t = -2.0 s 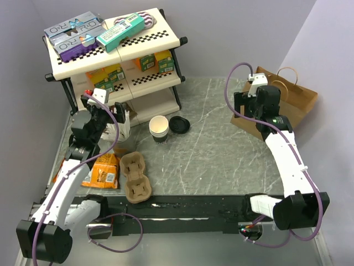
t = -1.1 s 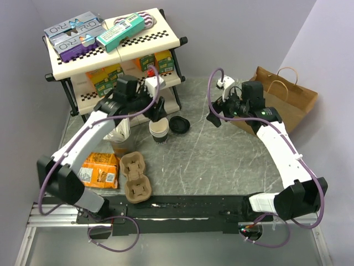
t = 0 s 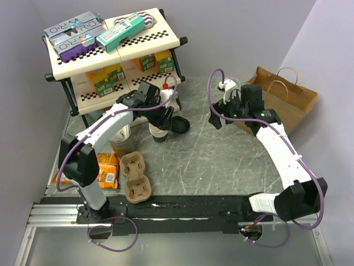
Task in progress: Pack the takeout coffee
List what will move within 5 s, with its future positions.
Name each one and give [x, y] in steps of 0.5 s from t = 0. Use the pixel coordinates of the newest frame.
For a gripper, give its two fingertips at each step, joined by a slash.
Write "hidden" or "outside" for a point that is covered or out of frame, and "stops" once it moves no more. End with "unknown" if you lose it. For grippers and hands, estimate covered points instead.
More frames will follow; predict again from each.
black paper coffee cup: [159, 128] [159, 128] [158, 128] [158, 127] [155, 124] [151, 123] [147, 123] [148, 123] [149, 122] [148, 125] [149, 128]
stack of paper cups: [159, 131] [159, 131] [159, 131] [159, 131] [155, 128] [152, 126] [148, 127] [149, 126] [150, 126] [150, 130] [151, 134]
robot's left gripper: [165, 124]/[171, 129] [165, 126]/[170, 129] [166, 127]/[168, 129] [166, 127]/[166, 127] [161, 123]/[161, 123] [155, 122]/[155, 122] [152, 123]/[152, 123] stops
robot's right gripper: [209, 120]/[224, 110] [212, 121]/[227, 110] [213, 122]/[228, 111] [213, 122]/[228, 111] [213, 122]/[228, 111] [207, 122]/[221, 115] [173, 116]/[183, 117] [162, 112]/[172, 117] [156, 116]/[165, 121] stops

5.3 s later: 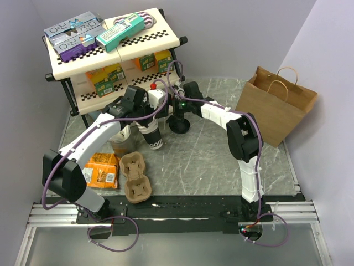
robot's left gripper: [152, 120]/[152, 120] [150, 116]/[150, 116] [149, 118]/[149, 118] [149, 120]/[149, 120] [149, 122]/[154, 126] [150, 129]/[156, 133] [150, 133]/[153, 135] [152, 132]/[155, 134] [153, 133]/[154, 135] [153, 133]/[153, 133] [152, 131]/[152, 131]
robot's right gripper: [155, 118]/[166, 122] [156, 120]/[167, 123] [162, 115]/[173, 118] [170, 107]/[180, 110] [170, 109]/[181, 113] [171, 112]/[182, 115] [171, 114]/[181, 118] [161, 122]/[171, 125] [160, 123]/[171, 126] [159, 126]/[170, 128] [157, 130]/[168, 133]

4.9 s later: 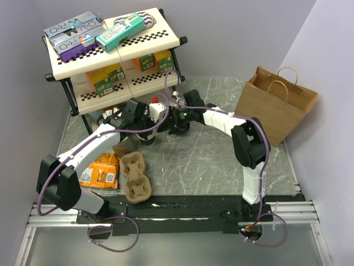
black paper coffee cup: [145, 131] [147, 132] [145, 131] [143, 128] [142, 122] [142, 117] [144, 115] [175, 140] [192, 145] [197, 148] [198, 150]
stack of paper cups: [146, 135] [148, 136] [146, 135] [144, 132] [143, 128] [142, 124] [141, 124] stops
robot's left gripper: [152, 132]/[152, 132] [153, 131]/[153, 131] [152, 129]/[152, 129] [152, 124]/[152, 124] [152, 117]/[152, 117] [148, 113]/[148, 113] [157, 113]/[157, 113] [182, 142]/[182, 142] [196, 149]/[196, 149] [200, 154]/[200, 157] [201, 147]/[201, 158]
robot's right gripper: [158, 131]/[168, 133] [155, 128]/[165, 131] [153, 128]/[164, 131] [152, 129]/[164, 131] [154, 128]/[166, 130] [157, 119]/[167, 121] [175, 106]/[186, 107] [209, 109]/[222, 109] [221, 111]/[236, 110] stops

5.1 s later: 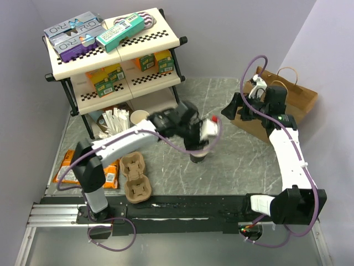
black plastic lid: hidden [179, 125] [179, 125] [179, 125] [179, 125] [179, 125] [179, 125] [179, 125] [179, 125] [179, 123] [182, 114]
robot's left gripper: [203, 137]/[203, 149] [181, 118]/[184, 125] [175, 127]/[175, 134] [172, 128]/[172, 134] [172, 125]/[172, 131] [174, 122]/[173, 130] [176, 123]/[174, 129] [175, 126]/[174, 131] [175, 127]/[174, 129] [177, 126]/[177, 126] [179, 121]/[179, 121]
robot's right gripper: [222, 111]/[237, 111] [222, 111]/[238, 105] [223, 117]/[238, 109] stops

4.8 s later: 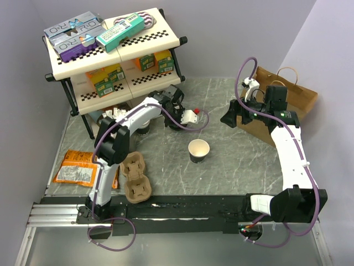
black plastic lid: [179, 120] [186, 106] [191, 126] [200, 137] [203, 145] [202, 147] [200, 146] [200, 146] [200, 145] [200, 144] [201, 143]
robot's left gripper: [177, 127]/[177, 127] [185, 112]/[185, 112] [189, 130]/[189, 130] [198, 142]/[198, 142] [200, 145]/[200, 145] [199, 146]/[199, 146] [196, 143]/[196, 143] [195, 143]/[196, 144] [194, 142]/[194, 143] [194, 138]/[195, 139] [193, 135]/[195, 137]
robot's right gripper: [221, 119]/[235, 113] [220, 120]/[233, 112] [213, 128]/[223, 121] [213, 140]/[222, 134] [212, 141]/[221, 136] [213, 139]/[223, 135] [207, 143]/[217, 137] [205, 143]/[215, 137] [202, 141]/[212, 135] [201, 141]/[211, 135] [200, 139]/[210, 133]

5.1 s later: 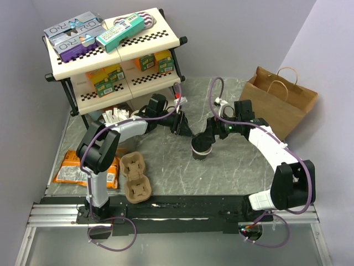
black paper coffee cup: [201, 149] [201, 148] [201, 148] [201, 148] [201, 148] [201, 148] [201, 148] [201, 149] [200, 153] stops
black plastic lid: [201, 142] [201, 140] [200, 133] stops
robot's left gripper: [192, 135]/[195, 137] [191, 133]/[194, 135] [193, 132]/[196, 134] [185, 128]/[188, 133] [178, 130]/[182, 136] [198, 125]/[202, 130] [200, 130]/[204, 136] [199, 138]/[200, 139] [193, 141]/[195, 144] [196, 143]/[197, 145] [190, 140]/[190, 140]
robot's right gripper: [199, 139]/[210, 133] [199, 138]/[209, 132] [199, 138]/[209, 132] [207, 122]/[217, 114] [210, 121]/[215, 114] [213, 121]/[220, 116] [218, 120]/[226, 115] [220, 121]/[228, 117] [218, 121]/[226, 117] [218, 122]/[226, 118] [214, 123]/[221, 117]

